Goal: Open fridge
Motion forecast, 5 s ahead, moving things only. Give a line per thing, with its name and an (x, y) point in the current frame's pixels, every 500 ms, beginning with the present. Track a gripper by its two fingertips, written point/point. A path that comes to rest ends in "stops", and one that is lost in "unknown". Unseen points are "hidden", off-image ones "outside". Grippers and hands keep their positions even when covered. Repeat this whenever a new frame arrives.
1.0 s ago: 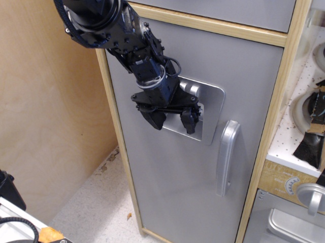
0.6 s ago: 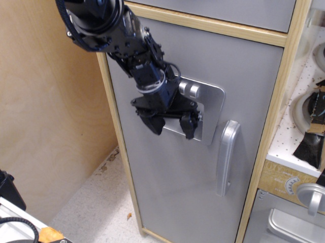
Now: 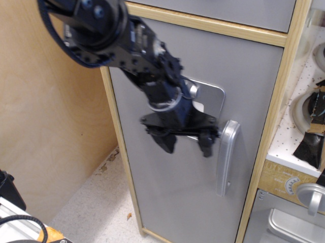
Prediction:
grey fridge door with silver handle: (188, 133) (188, 133) (188, 133) (187, 134) (182, 140) (167, 150) (156, 154) (156, 154) (156, 154) (156, 154) (146, 157)
black robot gripper: (170, 152)/(207, 156) (197, 153)/(234, 159) (211, 145)/(247, 154) (212, 152)/(237, 158) (201, 169)/(220, 173) (175, 208)/(210, 211) (187, 242)/(234, 242) (249, 233)/(302, 234) (253, 181)/(304, 189) (212, 156)/(257, 164) (178, 147)/(219, 154)

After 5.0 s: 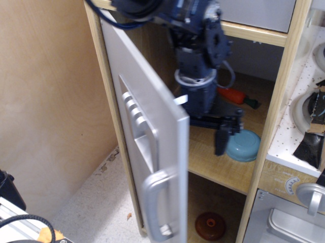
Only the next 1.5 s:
grey fridge door with silver handle: (146, 157) (116, 165) (84, 167) (72, 163)
black robot gripper: (178, 147)/(219, 154) (141, 149)/(182, 155) (109, 135)/(149, 141) (93, 134)/(131, 140)

